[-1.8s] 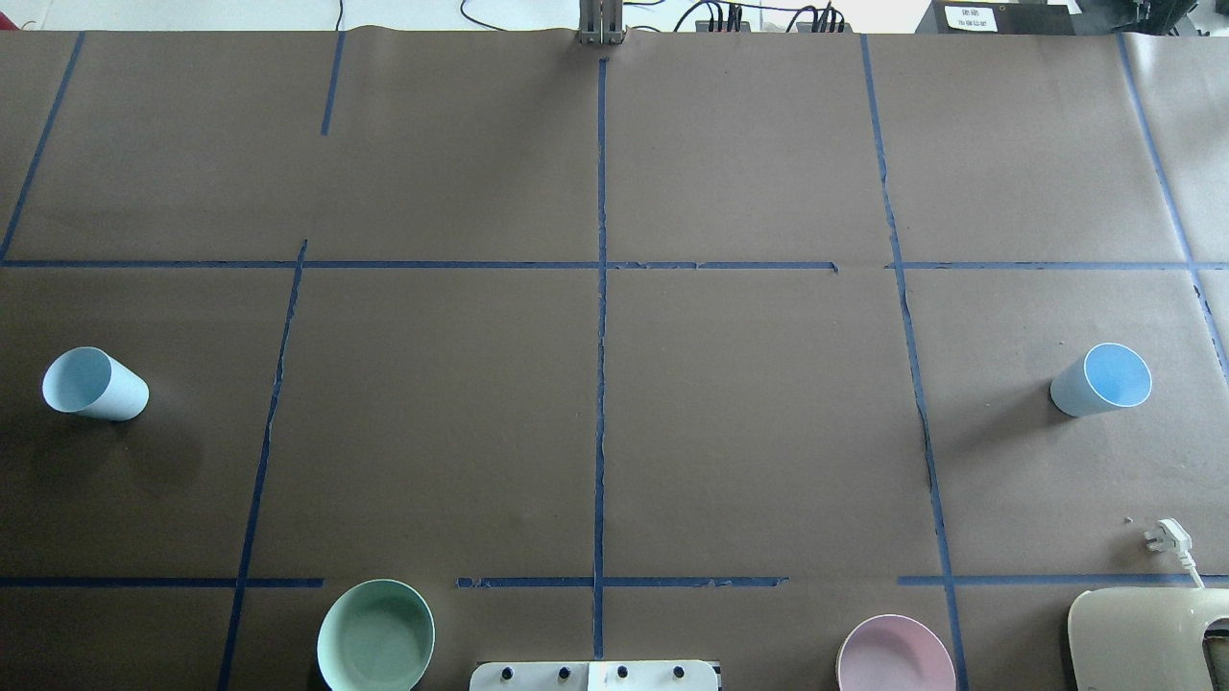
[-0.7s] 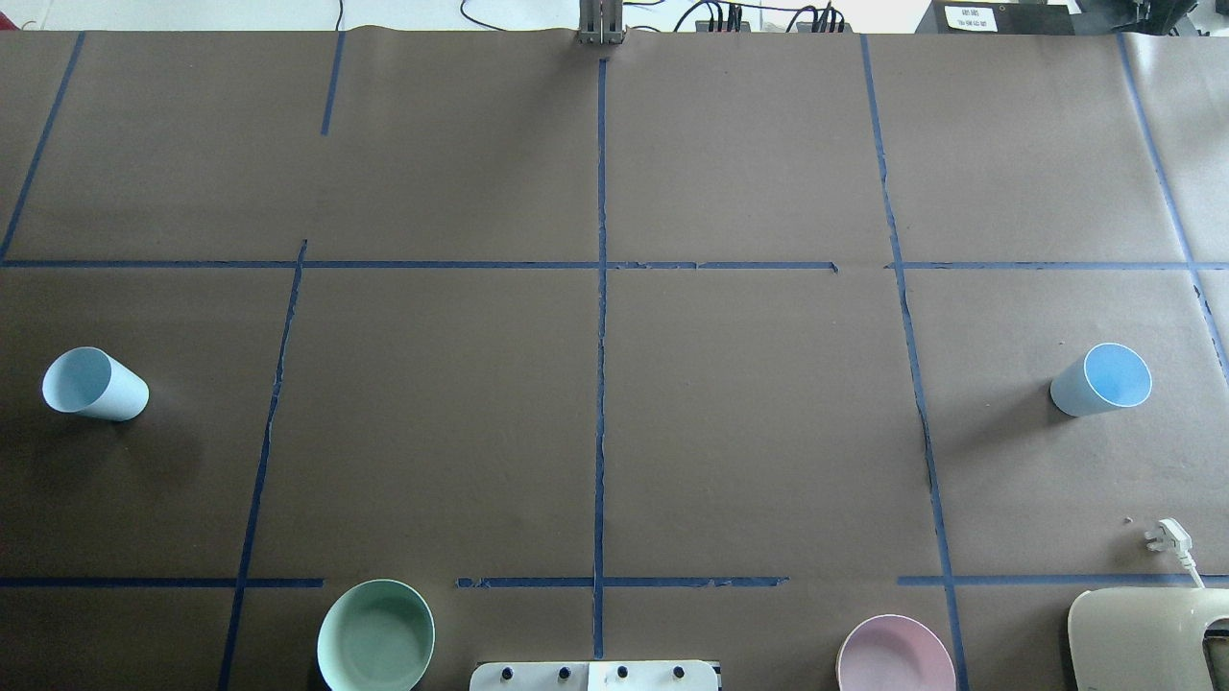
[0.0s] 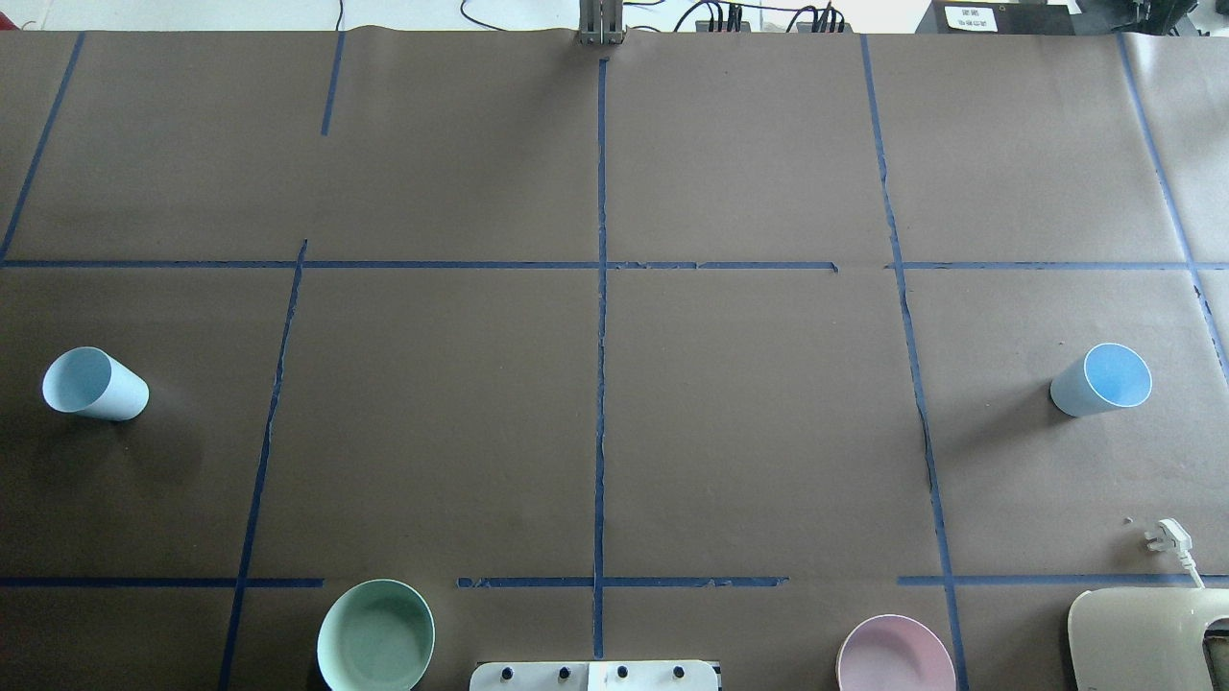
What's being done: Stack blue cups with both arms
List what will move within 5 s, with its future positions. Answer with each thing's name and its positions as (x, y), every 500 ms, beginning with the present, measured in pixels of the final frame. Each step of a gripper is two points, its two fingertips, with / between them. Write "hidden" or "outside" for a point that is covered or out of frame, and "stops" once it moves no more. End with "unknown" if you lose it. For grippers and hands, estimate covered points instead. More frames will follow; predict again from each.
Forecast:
pale blue cup: (96, 384) (96, 384) (96, 384) (96, 384) (96, 384) (108, 377) (264, 335) (454, 323) (587, 354) (600, 363) (597, 363)
robot's left gripper: outside outside/(26, 340) (2, 359)/(70, 364) (36, 381)/(102, 387) (72, 387)/(106, 388) (121, 374)/(124, 374) (272, 309)/(274, 310) (479, 337)/(482, 337) (572, 363)/(575, 363) (558, 370)/(594, 368) (489, 353)/(565, 352)

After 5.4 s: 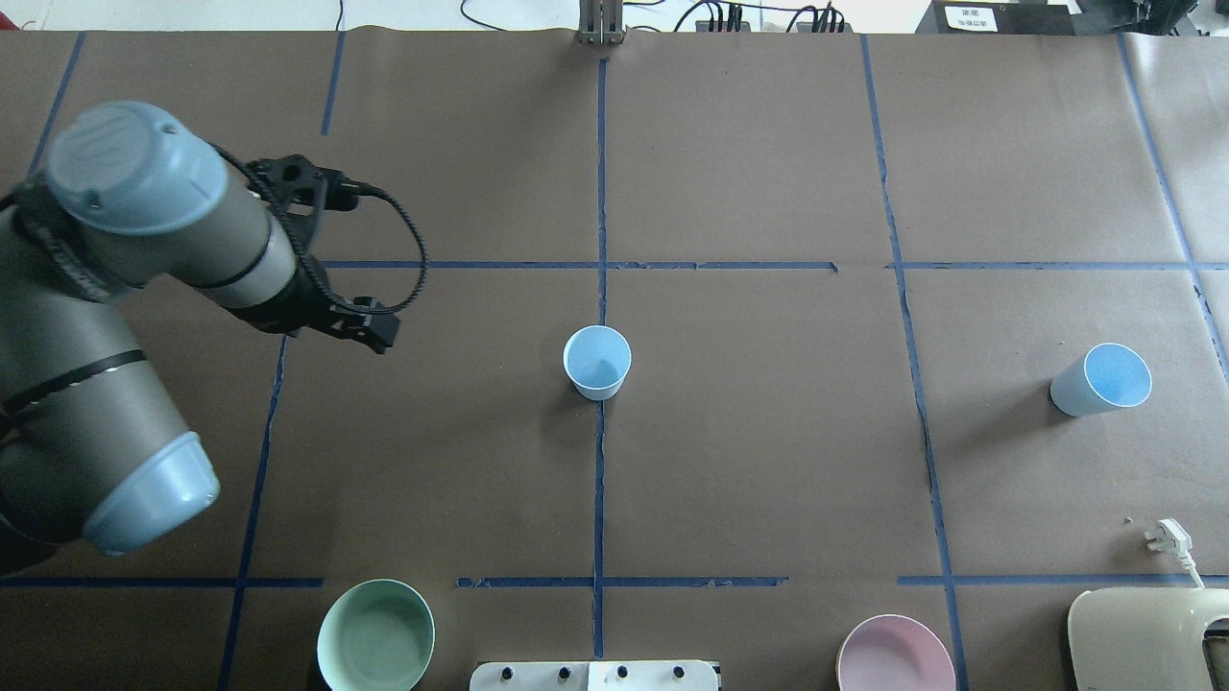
blue cup: (1100, 380) (1100, 380) (1100, 380) (1100, 380) (1100, 380) (1100, 380) (1100, 380) (1086, 370) (908, 346) (697, 322) (605, 335)
robot's left gripper: (307, 328)/(383, 343) outside/(45, 310) outside outside outside outside stops
robot's right gripper: outside outside outside outside (1154, 353)/(1227, 349) (1113, 378)/(1182, 371) (1094, 384)/(1144, 377) (1095, 373)/(1098, 373) (955, 335)/(958, 335) (727, 327)/(730, 328) (624, 345)/(626, 346)

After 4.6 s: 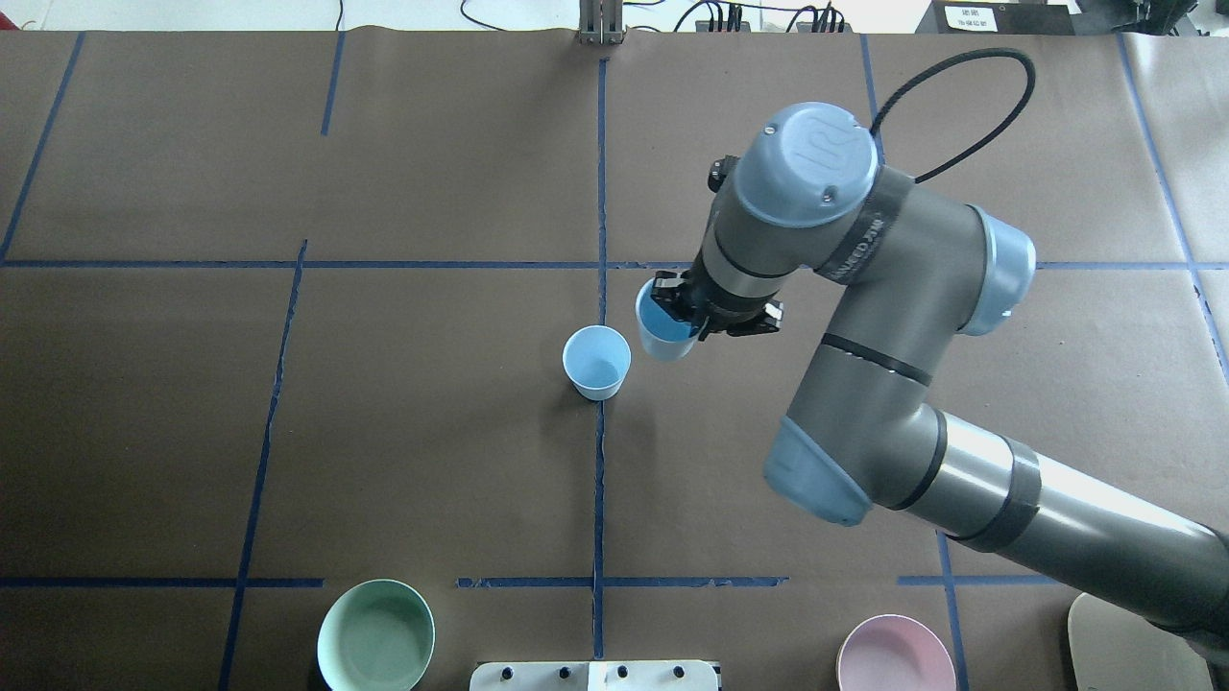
blue cup: (668, 319) (595, 338) (591, 346) (595, 353) stops
robot's right gripper: (702, 329)/(705, 330) (618, 347)/(621, 348) (608, 351)/(611, 352) (616, 358)/(622, 360) (599, 337)/(665, 353) (763, 259)/(840, 263) (1044, 256)/(1119, 243) outside outside outside outside

